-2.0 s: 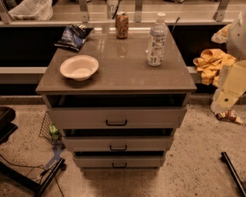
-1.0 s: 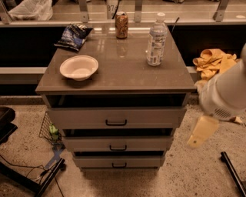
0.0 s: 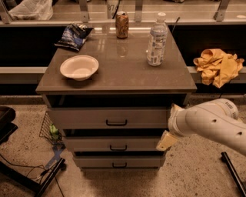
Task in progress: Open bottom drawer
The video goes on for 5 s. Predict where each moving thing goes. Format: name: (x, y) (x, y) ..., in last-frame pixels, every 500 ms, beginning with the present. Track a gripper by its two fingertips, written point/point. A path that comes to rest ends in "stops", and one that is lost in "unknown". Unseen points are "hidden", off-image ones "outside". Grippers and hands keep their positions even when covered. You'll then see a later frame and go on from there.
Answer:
robot gripper with yellow fingers: (173, 105)/(158, 149) (171, 101)/(152, 143) (170, 98)/(150, 139) (185, 110)/(170, 158) (201, 125)/(186, 176) (205, 133)/(190, 185) (199, 136)/(184, 185) (191, 142)/(177, 184) (184, 147)/(172, 187) (177, 150)/(168, 189) (174, 151)/(168, 190)

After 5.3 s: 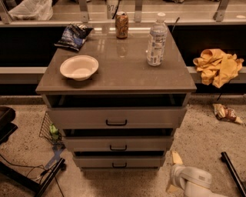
robot gripper with yellow fingers: (173, 151)/(167, 191) (161, 155)/(160, 193) (156, 155)/(156, 192) (153, 154)/(154, 190) (150, 154)/(151, 189) (149, 154)/(150, 187) (148, 155)/(148, 183) (147, 157)/(147, 176) (146, 159)/(146, 171) stops

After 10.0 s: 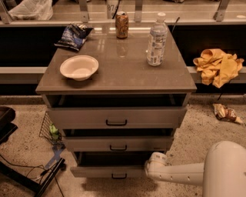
grey drawer with black handle: (119, 165) (119, 165) (119, 166) (119, 166) (119, 166) (119, 166) (119, 166) (119, 166) (119, 166) (119, 167) (119, 170)
robot gripper with yellow fingers: (146, 163)/(146, 171) (146, 163)/(146, 171) (149, 164)/(150, 173) (153, 165)/(153, 175) (153, 165)/(153, 175) (153, 165)/(155, 177) (152, 166)/(155, 183) (150, 166)/(156, 192) (148, 167)/(152, 191) (148, 168)/(151, 186) (149, 174)/(150, 184)

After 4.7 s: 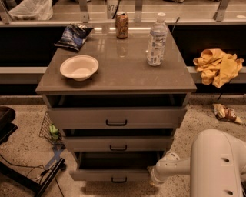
grey drawer with black handle: (119, 167) (119, 171) (119, 172) (119, 172) (119, 172) (119, 172) (119, 172) (119, 173) (119, 175) stops
robot gripper with yellow fingers: (148, 168)/(151, 184) (149, 175)/(150, 185) (150, 176)/(151, 186) (149, 175)/(151, 188) (149, 172)/(153, 192) (149, 170)/(155, 195) (149, 173)/(153, 193) (152, 179)/(154, 192) (154, 183)/(155, 195) (155, 184)/(156, 195) (157, 185)/(158, 195)

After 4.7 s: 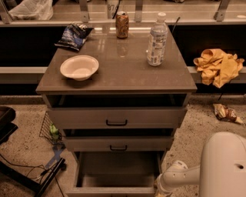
robot gripper with yellow fingers: (155, 184)/(156, 195) (157, 185)/(158, 195) (160, 190)/(162, 195) (164, 192)/(165, 195) (164, 187)/(165, 195) (167, 176)/(168, 187) (169, 171)/(169, 179) (169, 172)/(170, 177) (167, 175)/(168, 179) (164, 177)/(165, 181) (160, 179)/(161, 182)

